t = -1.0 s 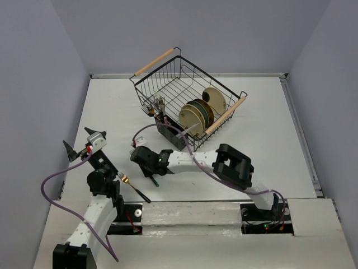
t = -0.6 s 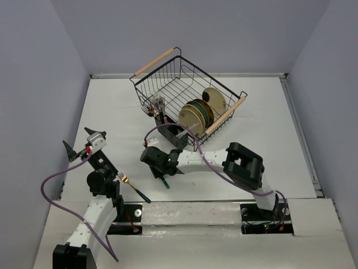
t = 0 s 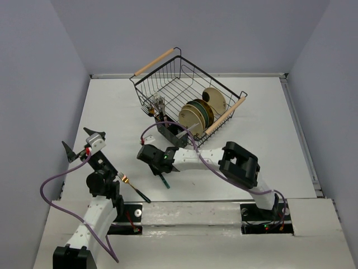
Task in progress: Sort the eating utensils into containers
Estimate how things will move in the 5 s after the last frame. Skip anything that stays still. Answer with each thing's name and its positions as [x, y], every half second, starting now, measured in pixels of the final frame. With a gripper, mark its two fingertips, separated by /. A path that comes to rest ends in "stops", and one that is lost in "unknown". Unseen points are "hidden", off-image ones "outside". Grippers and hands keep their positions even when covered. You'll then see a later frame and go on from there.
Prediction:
silver fork with green handle: [156, 170] [149, 133] [162, 99] [162, 104] [162, 108] stops
gold fork with dark handle: [134, 188] [134, 188] [134, 188] [134, 188] [134, 188] [134, 188] hidden hidden [142, 167] [149, 136] [159, 100]
robot's left gripper: [63, 140]/[84, 127] [64, 139]/[85, 127] [105, 123]/[125, 128] [122, 125]/[140, 134] [114, 128]/[133, 134] [97, 128]/[118, 129] [76, 135]/[97, 130] stops
robot's right gripper: [157, 167]/[157, 167] [150, 133]/[150, 133] [162, 99]/[163, 99] [162, 103]/[162, 103] [157, 114]/[168, 109] [137, 138]/[149, 127] [134, 201]/[143, 189] [135, 191]/[139, 188] [147, 183]/[147, 183] [148, 114]/[148, 114] [159, 104]/[159, 104]

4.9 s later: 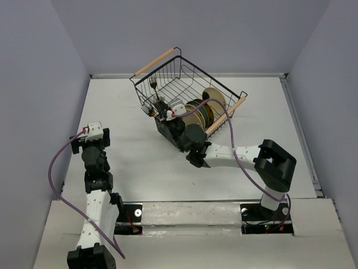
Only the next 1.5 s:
gold fork with dark handle: [158, 98] [159, 107] [160, 111] [161, 111]
robot's right gripper: [159, 100]/[159, 100] [160, 110]/[160, 110] [159, 117]/[168, 112] [158, 109]/[174, 100]

